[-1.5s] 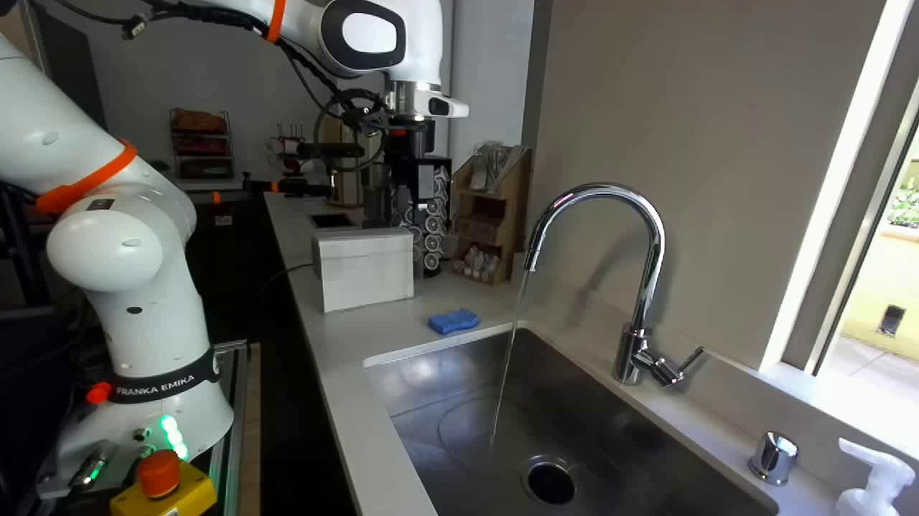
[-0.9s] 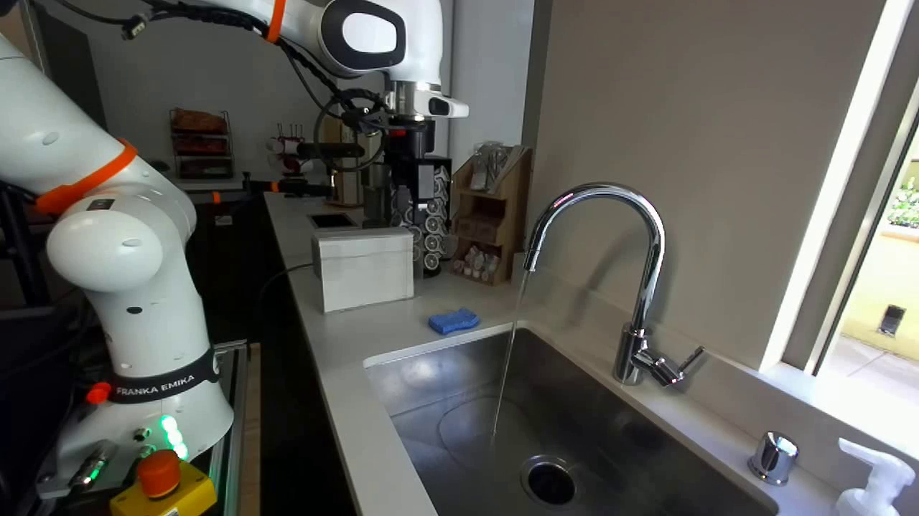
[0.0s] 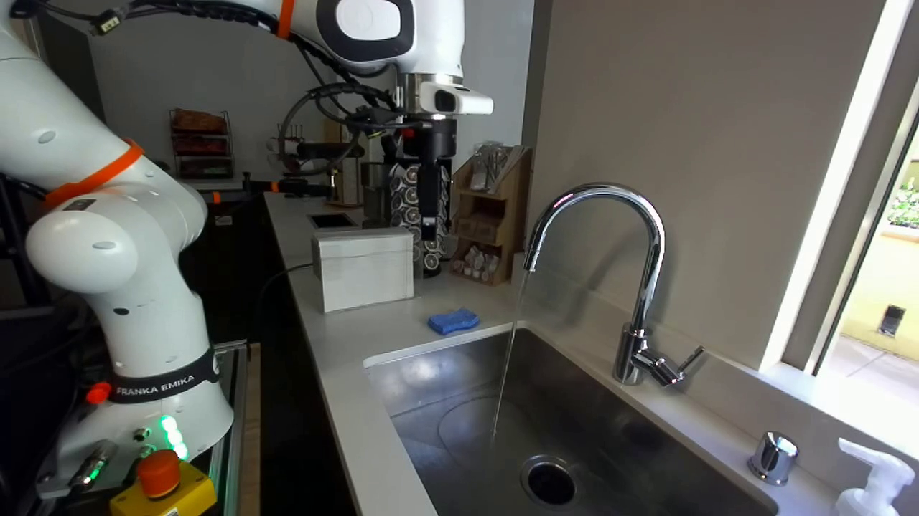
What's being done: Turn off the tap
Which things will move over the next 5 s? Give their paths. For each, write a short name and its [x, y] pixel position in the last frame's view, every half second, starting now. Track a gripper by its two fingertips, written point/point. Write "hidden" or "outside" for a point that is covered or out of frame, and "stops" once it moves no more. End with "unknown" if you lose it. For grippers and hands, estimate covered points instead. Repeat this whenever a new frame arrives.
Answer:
gripper: [430, 240]/[430, 225] [453, 252]/[454, 235] [467, 265]/[470, 245] [546, 326]/[529, 296] [578, 346]/[553, 314] [593, 345]/[564, 314] [664, 387]/[627, 349] [700, 385]/[659, 346] [708, 387]/[667, 348] [693, 378]/[655, 341] [705, 377]/[668, 339]

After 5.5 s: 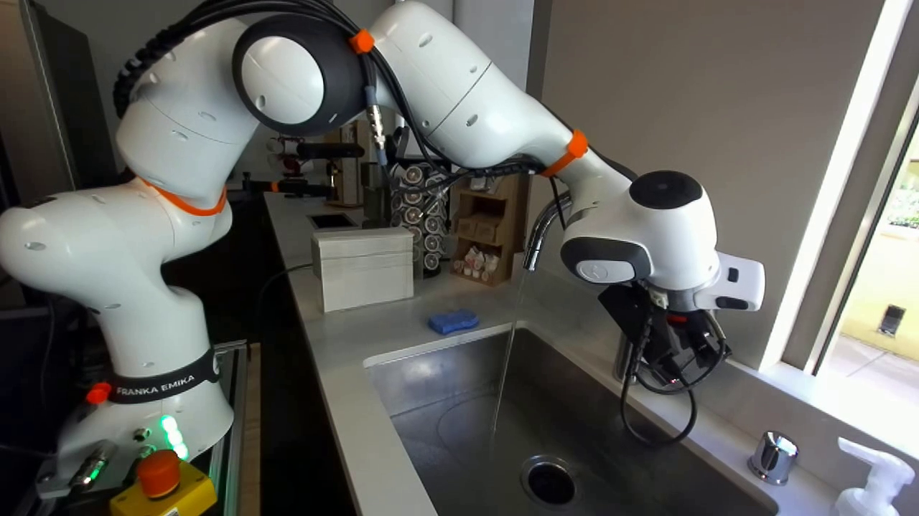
gripper: [706, 366]/[689, 349] [711, 373]/[687, 348] [707, 368]/[689, 349] [700, 359]/[695, 354] [697, 356]/[692, 351] [694, 353]/[688, 348] [689, 349]/[682, 344] [685, 347]/[679, 343] [684, 347]/[678, 343] [696, 323]/[674, 309] [724, 312]/[675, 285]

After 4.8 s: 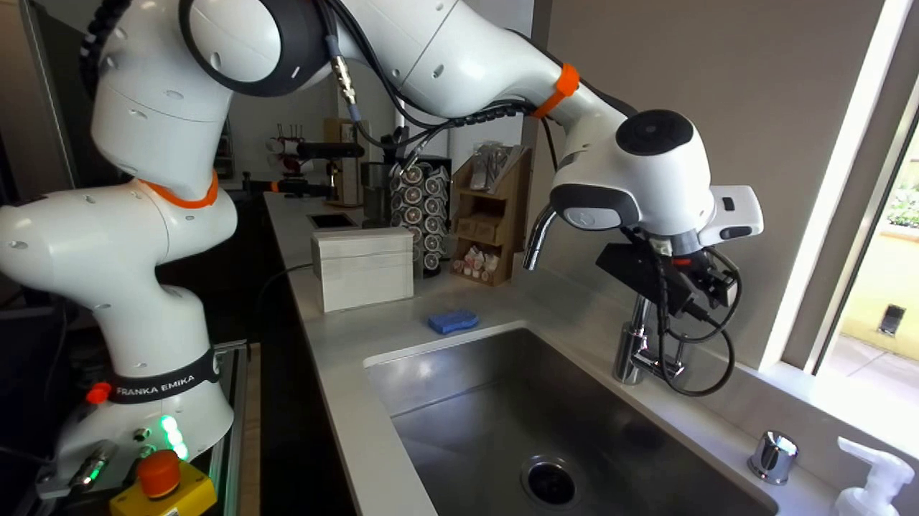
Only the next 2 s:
gripper: [716, 306]/[677, 283] [716, 324]/[665, 296] [708, 328]/[654, 300] [684, 325]/[632, 297] [666, 323]/[615, 295]

